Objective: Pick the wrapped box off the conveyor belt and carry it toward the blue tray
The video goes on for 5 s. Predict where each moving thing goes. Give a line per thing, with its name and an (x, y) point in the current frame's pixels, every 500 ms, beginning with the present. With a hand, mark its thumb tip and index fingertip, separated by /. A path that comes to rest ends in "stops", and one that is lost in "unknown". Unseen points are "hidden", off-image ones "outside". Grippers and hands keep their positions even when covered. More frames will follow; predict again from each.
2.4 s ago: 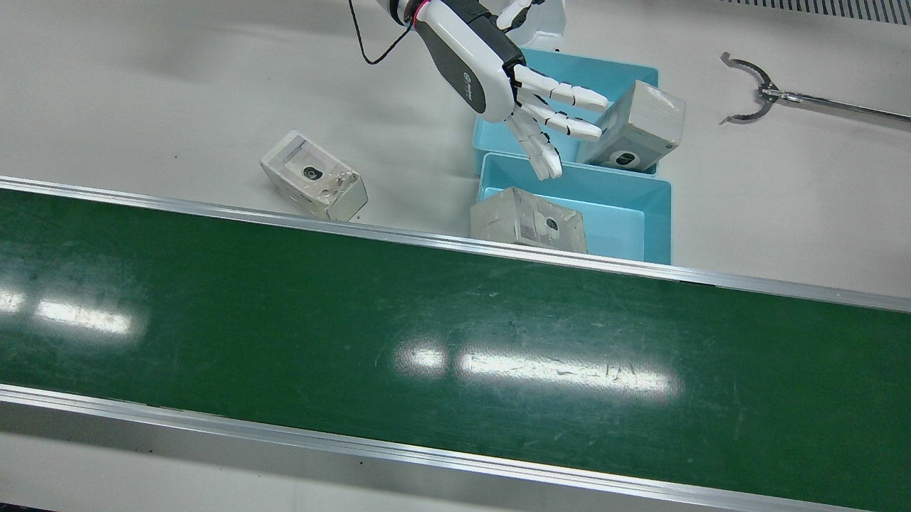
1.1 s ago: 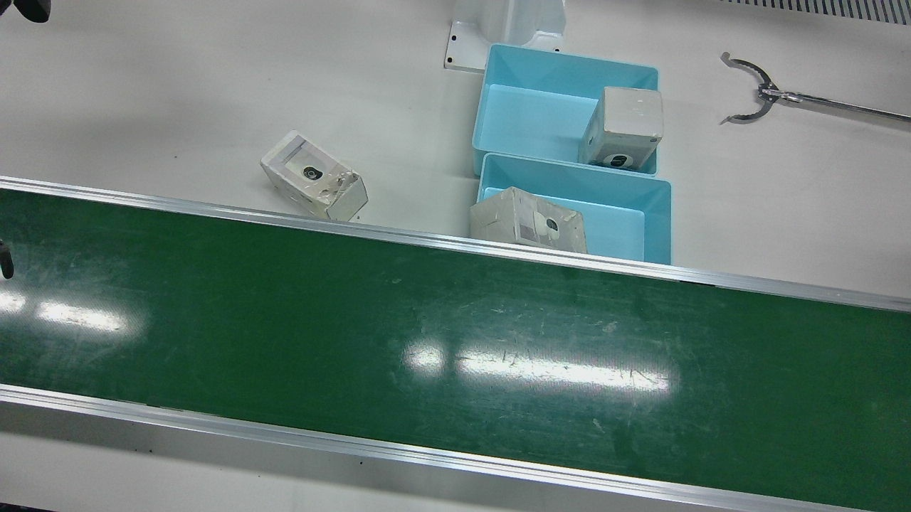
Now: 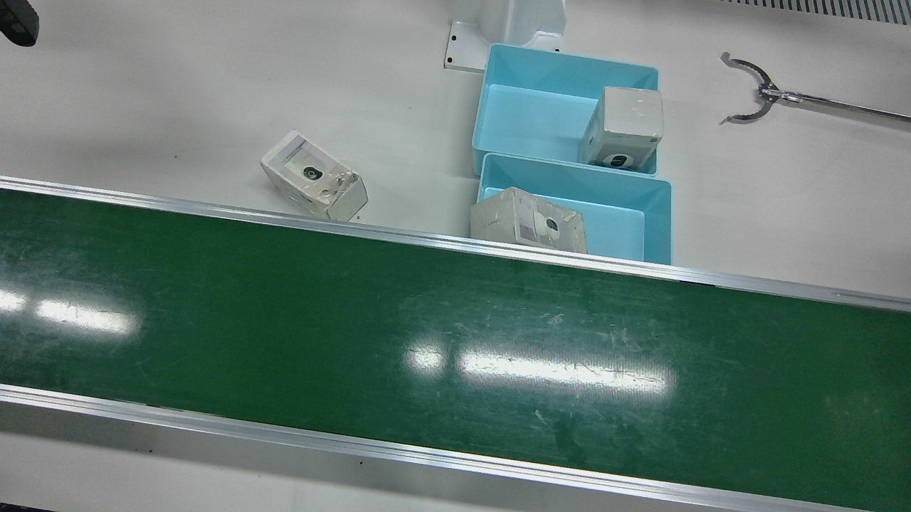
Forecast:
plastic-wrapped white box: hidden hidden (905, 412) (892, 405) (879, 398) (863, 391) (832, 385) (801, 378) (767, 373) (729, 367) (707, 364)

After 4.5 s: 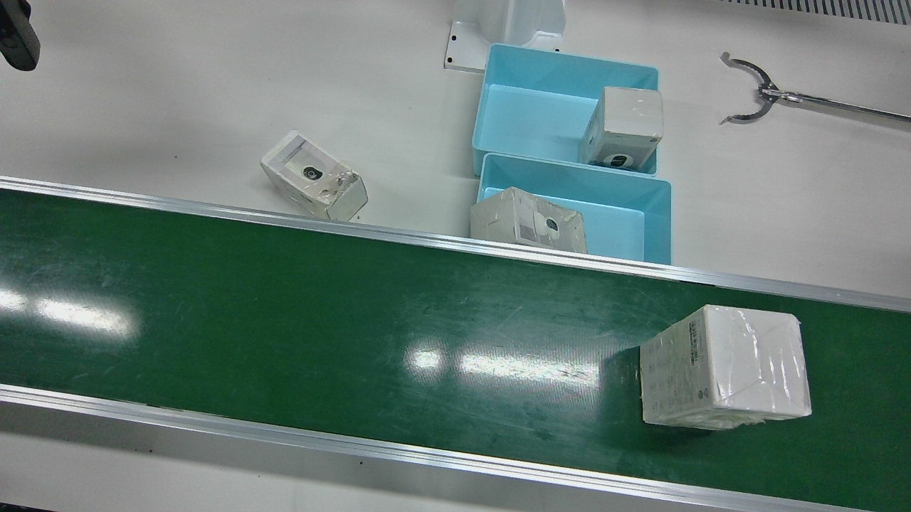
plastic-wrapped white box: (727, 367) (706, 364) (678, 360) (623, 353) (578, 347) (547, 343) (515, 338) (481, 333) (446, 329) (413, 324) (380, 319)

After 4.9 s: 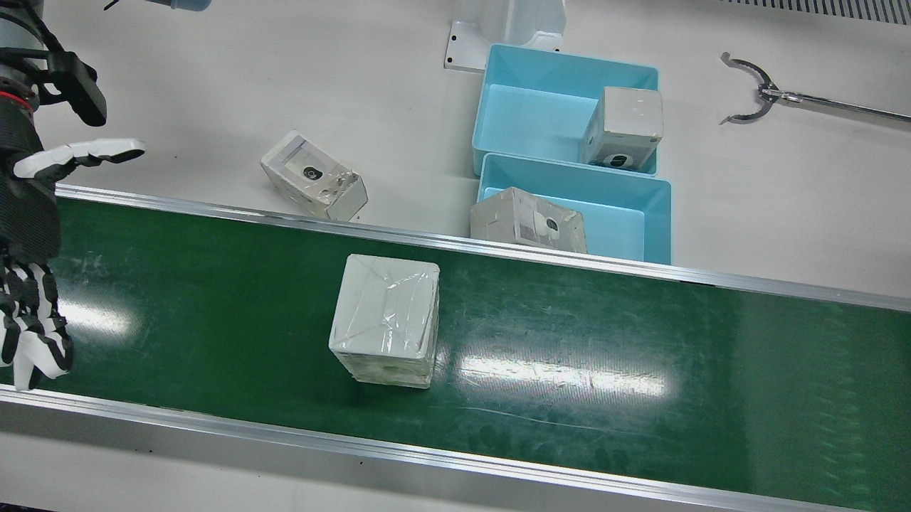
plastic-wrapped white box: (386, 320) (346, 315) (307, 310) (267, 304) (257, 291) (247, 278) (238, 265) (214, 259) (190, 253) (203, 240) (217, 226)
white and black robot hand: (141, 148)/(60, 371) (170, 157)/(96, 371) (199, 167)/(132, 371) (229, 176)/(169, 371) (216, 149)/(178, 330) (203, 122)/(187, 288) (190, 95)/(196, 246) (156, 123)/(155, 295) (121, 152)/(112, 347) (168, 159)/(161, 299) (219, 165)/(215, 246)

